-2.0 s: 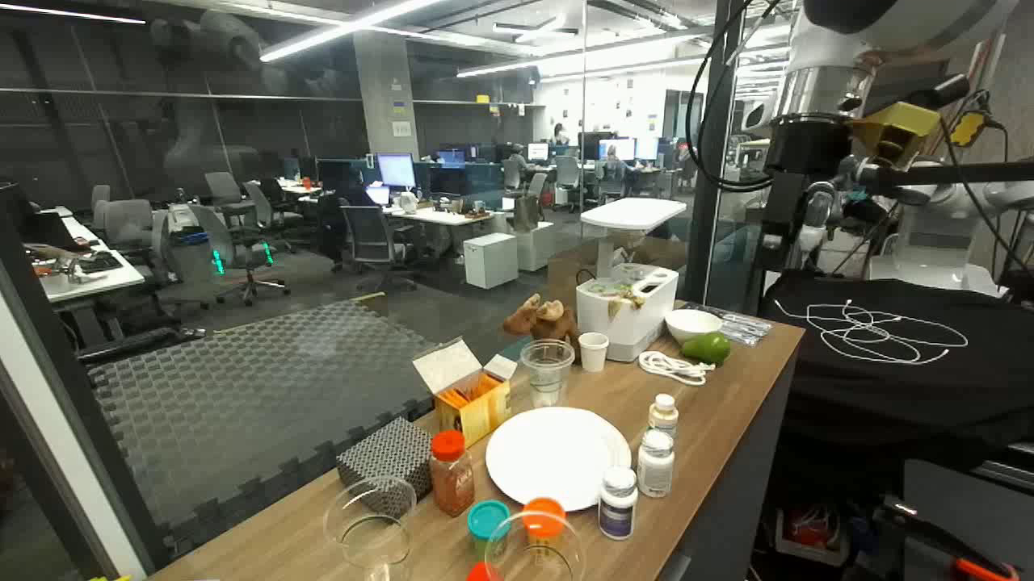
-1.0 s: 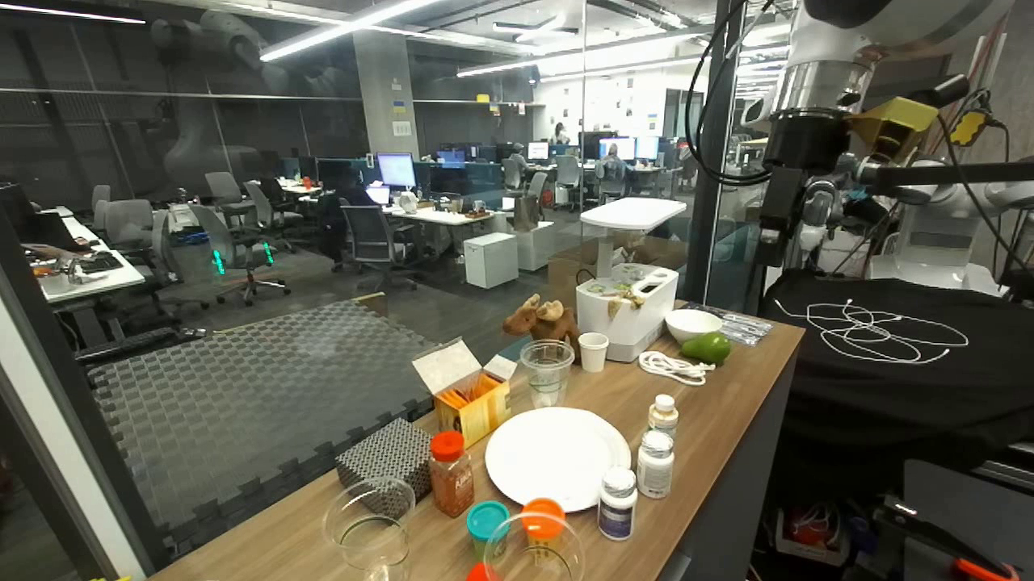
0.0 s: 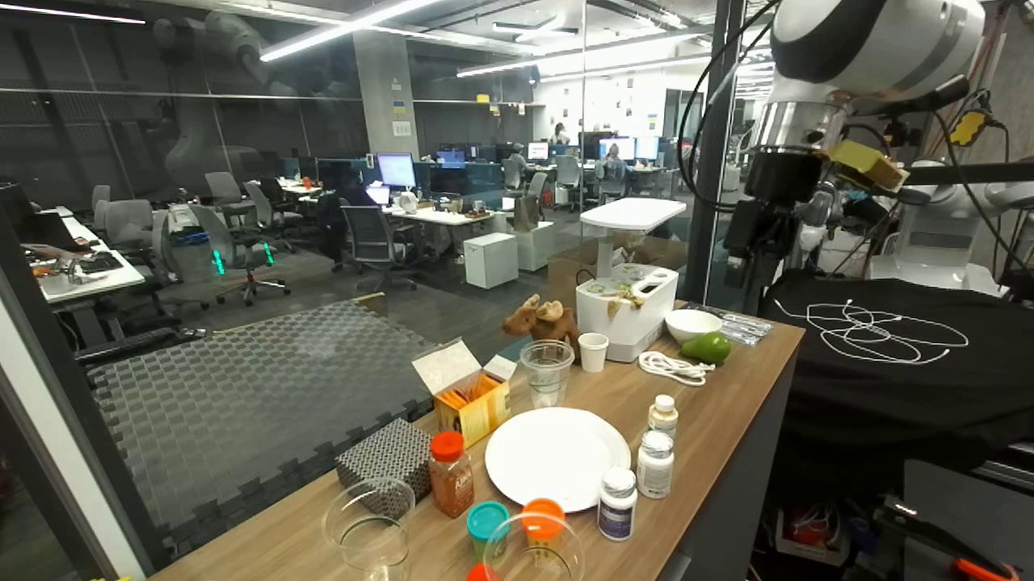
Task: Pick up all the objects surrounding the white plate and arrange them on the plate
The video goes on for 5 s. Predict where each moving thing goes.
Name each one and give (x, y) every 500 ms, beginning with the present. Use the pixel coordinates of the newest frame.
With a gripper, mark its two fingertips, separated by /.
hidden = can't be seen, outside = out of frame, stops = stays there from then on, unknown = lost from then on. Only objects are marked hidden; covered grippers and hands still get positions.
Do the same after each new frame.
small pill bottle with green label: (662, 423) (662, 423) (662, 423) (662, 423) (662, 423) (662, 423) (662, 423) (661, 418) (658, 411) (645, 403) (593, 393)
gripper: (761, 285)/(734, 288) (734, 336)/(702, 348) (732, 334)/(700, 346) (732, 342)/(697, 358) (701, 368)/(661, 392) (692, 387)/(647, 407) (695, 398)/(648, 414) (682, 411)/(660, 418) (680, 407)/(664, 411) (661, 382)/(647, 386) (602, 360)/(587, 365)

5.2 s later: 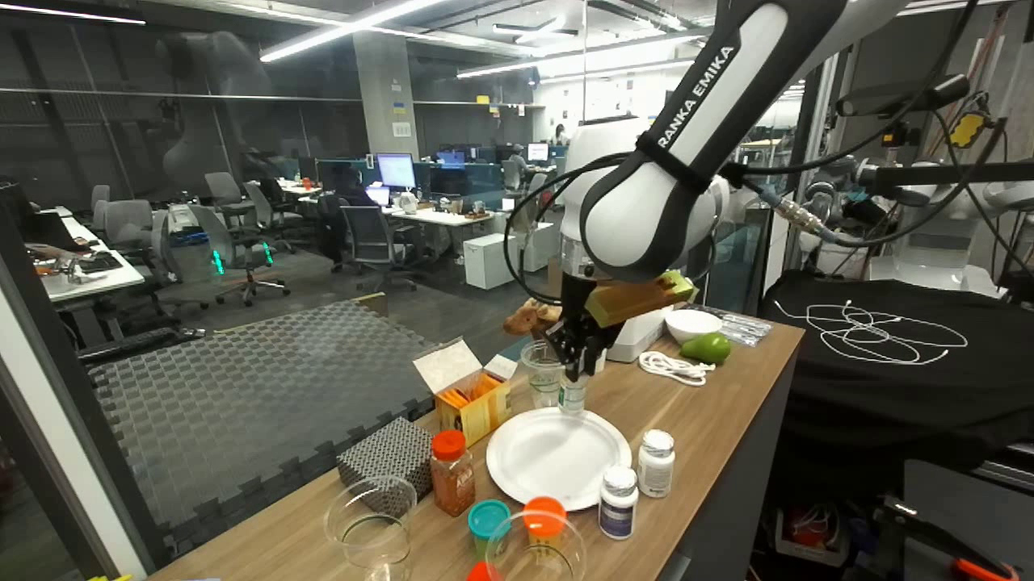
small pill bottle with green label: (572, 389) (565, 414) stops
white pill bottle: (656, 463) (656, 463) (656, 463) (656, 463) (656, 463) (656, 463) (656, 463) (656, 463) (656, 463) (655, 458) (636, 442)
gripper: (587, 373)/(573, 378) (576, 407)/(563, 414) (577, 404)/(557, 414) (597, 378)/(555, 398) (656, 370)/(615, 393) (695, 387)/(651, 411) (699, 421)/(654, 442) (691, 432)/(643, 450) (684, 445)/(639, 462) (671, 446)/(647, 454) (670, 426)/(648, 435)

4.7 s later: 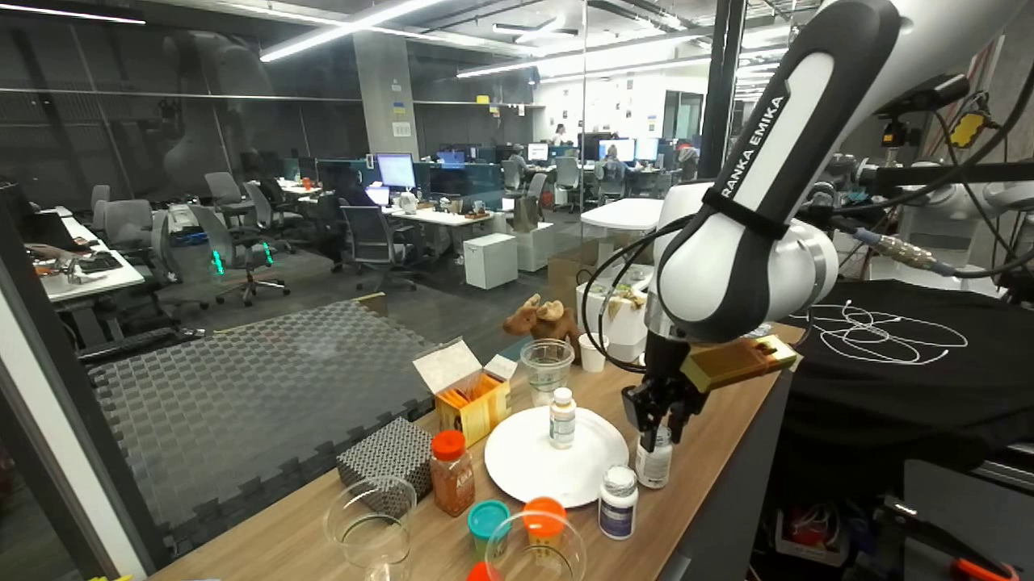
white pill bottle: (654, 457) (627, 434) (600, 411) (589, 409) (588, 421) (587, 433) stops
gripper: (671, 440)/(648, 448) (661, 410)/(640, 419) (614, 379)/(594, 388) (600, 415)/(580, 426) (601, 423)/(581, 434) (608, 415)/(578, 432) (619, 391)/(579, 414) (645, 398)/(606, 430) (660, 444)/(624, 484) (652, 454)/(614, 493) (654, 476)/(618, 517)

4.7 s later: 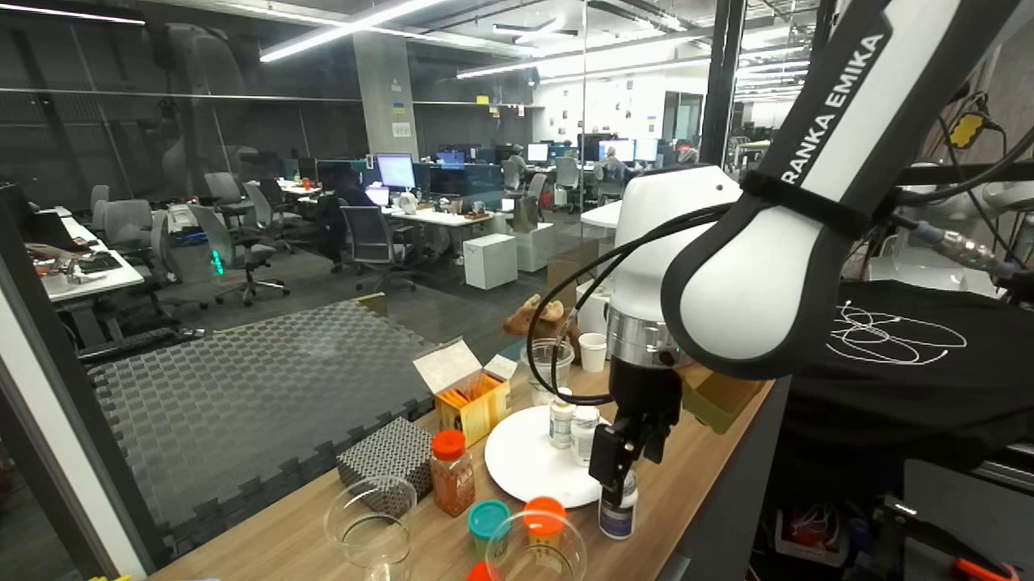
pill bottle with purple label: (617, 504) (617, 504) (617, 504) (616, 500) (604, 476) (590, 448) (569, 432) (537, 435) (524, 427) stops
gripper: (650, 460)/(613, 500) (653, 479)/(616, 520) (637, 478)/(607, 509) (632, 479)/(614, 497) (630, 450)/(614, 469) (620, 421)/(605, 439) (577, 409)/(561, 426) (547, 418)/(530, 434) (536, 412)/(519, 426) (535, 405)/(517, 420) (539, 386)/(502, 414)

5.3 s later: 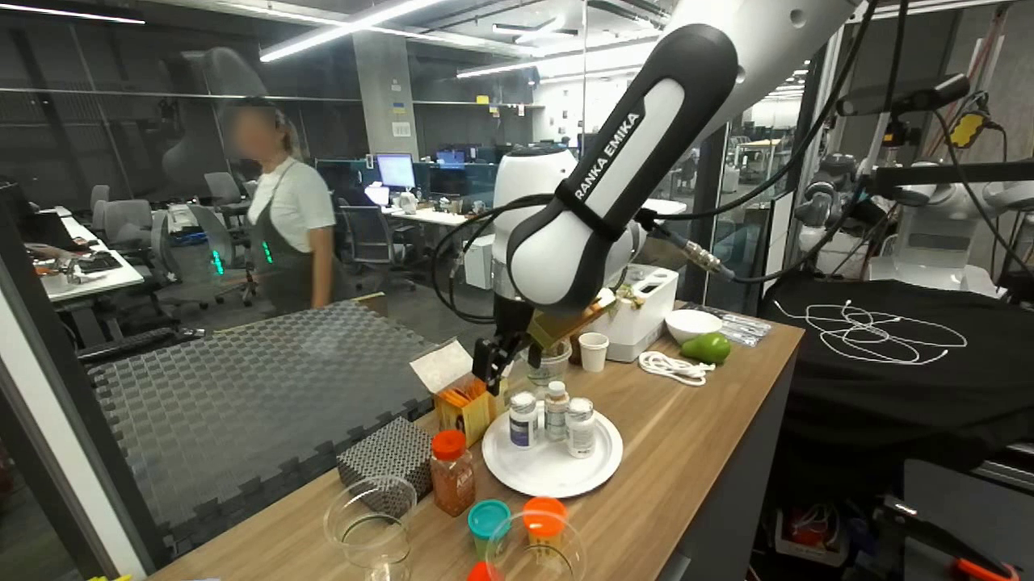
clear plastic cup: (535, 563) (535, 563) (535, 563) (535, 563) (535, 563) (535, 563) (533, 563) (530, 561) (527, 556) (525, 534) (486, 479)
gripper: (532, 367)/(494, 393) (558, 355)/(518, 384) (586, 390)/(543, 428) (617, 459)/(576, 514) (603, 495)/(556, 554) (592, 523)/outside (585, 533)/(548, 578) (573, 540)/(562, 551) (559, 531)/(555, 535) (557, 497)/(554, 500) (517, 437)/(514, 438)

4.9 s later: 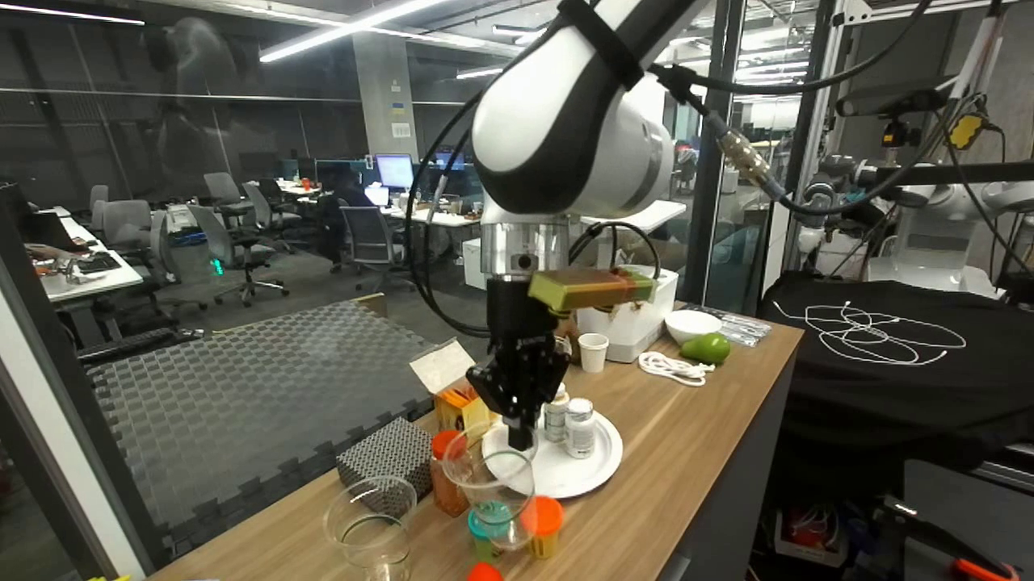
clear plastic cup: (494, 483) (430, 453) (398, 454) (374, 463) (351, 471) (361, 503) (370, 531) stops
gripper: (524, 446)/(520, 447) (466, 408)/(462, 409) (420, 418)/(416, 419) (392, 425)/(388, 425) (391, 439)/(387, 439) (404, 451)/(388, 454) (423, 445)/(367, 454) (430, 472)/(358, 492) (423, 489)/(351, 520) (430, 476)/(362, 508) (432, 489)/(384, 514)

